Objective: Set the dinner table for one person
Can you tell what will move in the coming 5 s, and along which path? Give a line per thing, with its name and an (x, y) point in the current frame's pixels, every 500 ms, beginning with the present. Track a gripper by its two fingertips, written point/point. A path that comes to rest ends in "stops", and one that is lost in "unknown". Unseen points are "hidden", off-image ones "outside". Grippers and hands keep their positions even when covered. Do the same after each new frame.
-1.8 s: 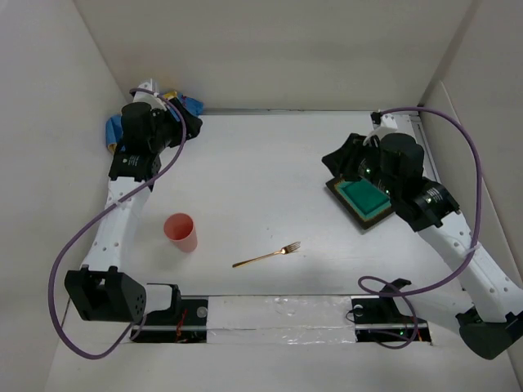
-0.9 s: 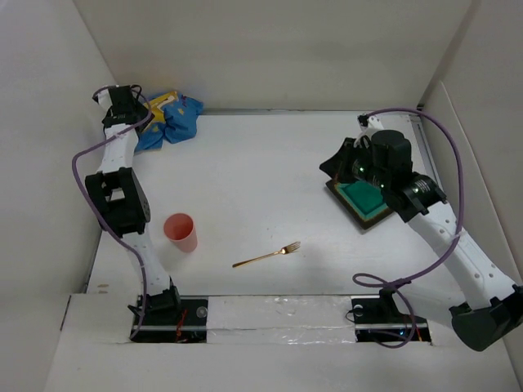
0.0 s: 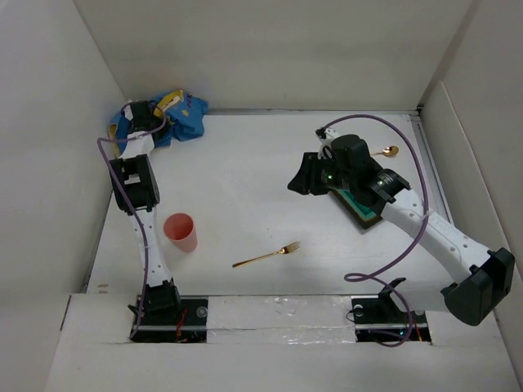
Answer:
blue Pikachu placemat: (160, 121) (219, 136) (258, 147) (258, 147) (258, 147) (243, 104) (240, 155) (240, 161) stops
robot's left gripper: (169, 128)/(170, 126) (249, 132)/(260, 123) (207, 137)/(218, 129) (210, 167)/(224, 163) (216, 167)/(218, 166) (230, 65)/(232, 65) (203, 137)/(205, 137) (202, 149)/(204, 149) (205, 167)/(207, 167) stops
robot's right gripper: (288, 186)/(296, 185) (285, 176)/(297, 175) (298, 179)/(298, 179) (305, 181)/(305, 181) (308, 183)/(308, 183) (302, 140)/(302, 140) (314, 143)/(314, 143) (271, 146)/(286, 150) (257, 137)/(272, 142) (261, 143)/(270, 145) (267, 149)/(267, 149)

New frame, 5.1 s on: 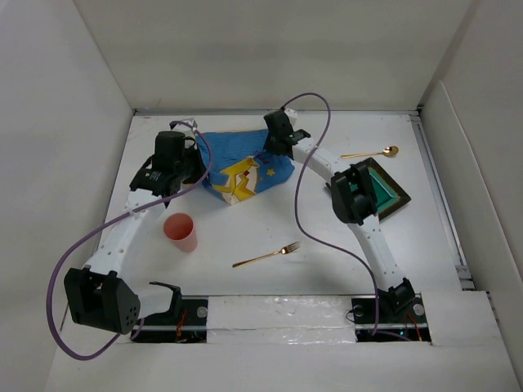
blue Pikachu placemat: (243, 164) (243, 141) (276, 151) (252, 107) (255, 140) (255, 158) (256, 167) (255, 176) stops
robot's left gripper: (204, 170)/(207, 170) (188, 132)/(190, 132) (183, 98)/(185, 97) (175, 70)/(177, 69) (187, 150)/(189, 149) (191, 187)/(193, 187) (191, 199)/(193, 198) (185, 195)/(193, 192) (182, 151)/(189, 148) (203, 138)/(205, 138) (219, 146)/(224, 146)
robot's right gripper: (269, 148)/(269, 148) (302, 103)/(302, 103) (352, 83)/(352, 83) (338, 60)/(338, 60) (325, 145)/(325, 145) (321, 186)/(321, 186) (323, 198)/(323, 198) (323, 209)/(323, 209) (323, 215)/(335, 219) (383, 202)/(386, 207) (382, 206)/(387, 220)

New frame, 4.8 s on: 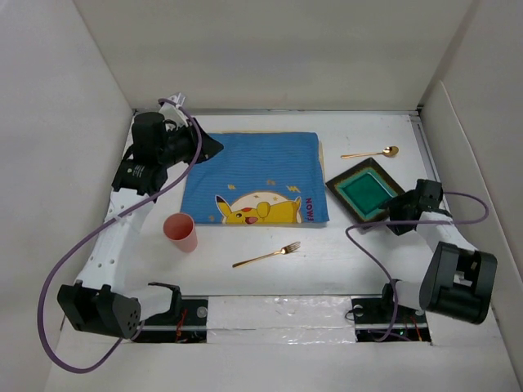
square green plate: (368, 193) (365, 189) (325, 180) (285, 172) (259, 170) (247, 174) stops
pink cup: (181, 232) (181, 232) (181, 232) (181, 232) (181, 232) (181, 232) (181, 232) (181, 232) (181, 232) (181, 232) (192, 208)
robot's left gripper: (217, 146)/(222, 145) (217, 146)/(222, 145) (214, 146)/(222, 145) (210, 143)/(220, 140) (207, 142)/(217, 140) (207, 142)/(217, 140) (207, 144)/(217, 141) (205, 130)/(208, 129) (180, 85)/(191, 82) (172, 78)/(184, 75) (182, 91)/(194, 88)
robot's right gripper: (381, 208)/(388, 223) (384, 206)/(384, 208) (401, 197)/(401, 197) (336, 145)/(336, 145) (276, 174)/(276, 174) (269, 169)/(269, 169) (269, 168)/(273, 172) (283, 159)/(284, 159) (222, 183)/(222, 183) (185, 212)/(198, 208) (195, 216)/(195, 216)

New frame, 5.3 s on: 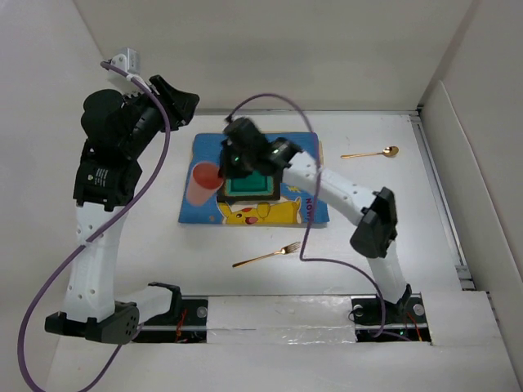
pink cup: (203, 183) (252, 152) (292, 141) (307, 136) stops
gold fork: (267, 255) (267, 255) (267, 255) (267, 255) (267, 255) (267, 255) (270, 257) (274, 261) (262, 244) (224, 186) (208, 176)
robot's left gripper: (185, 97)/(197, 95) (196, 115)/(207, 113) (202, 132)/(212, 129) (203, 137)/(213, 135) (254, 172)/(269, 179) (260, 236)/(272, 247) (268, 248)/(276, 258) (288, 254)/(290, 256) (280, 243)/(282, 245) (222, 165)/(224, 165) (205, 160)/(208, 160)
robot's right gripper: (222, 173)/(222, 173) (314, 120)/(314, 120) (325, 128)/(325, 128) (322, 132)/(326, 134) (322, 110)/(335, 116) (354, 131)/(355, 131) (361, 145)/(362, 145) (373, 122)/(374, 122) (373, 111)/(374, 112) (345, 135)/(345, 135) (328, 162)/(328, 162)

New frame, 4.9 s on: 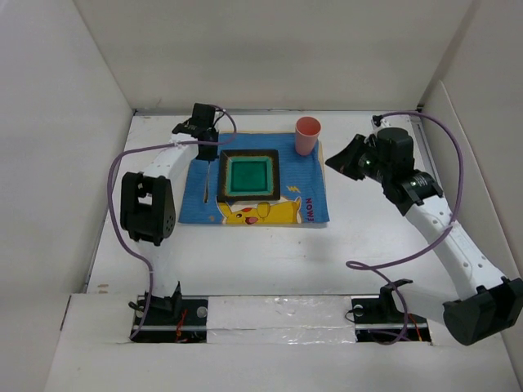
gold spoon: hidden hidden hidden (371, 154) (371, 154) (371, 154) (371, 154) (370, 155) (374, 164) (347, 166) (298, 176)
robot's left gripper: (208, 159)/(210, 159) (205, 160)/(207, 160) (204, 158)/(210, 158) (218, 129)/(220, 129) (222, 157)/(230, 157) (220, 167)/(229, 167) (222, 168)/(231, 169) (213, 167)/(223, 169) (218, 170)/(227, 171) (221, 161)/(230, 160) (213, 152)/(224, 151)
robot's right gripper: (326, 161)/(326, 161) (328, 165)/(328, 165) (328, 165)/(333, 168) (363, 157)/(363, 157) (377, 152)/(383, 158) (375, 153)/(382, 161) (374, 152)/(379, 157) (374, 156)/(374, 156) (377, 177)/(377, 177) (336, 145)/(336, 145) (292, 173)/(292, 173)

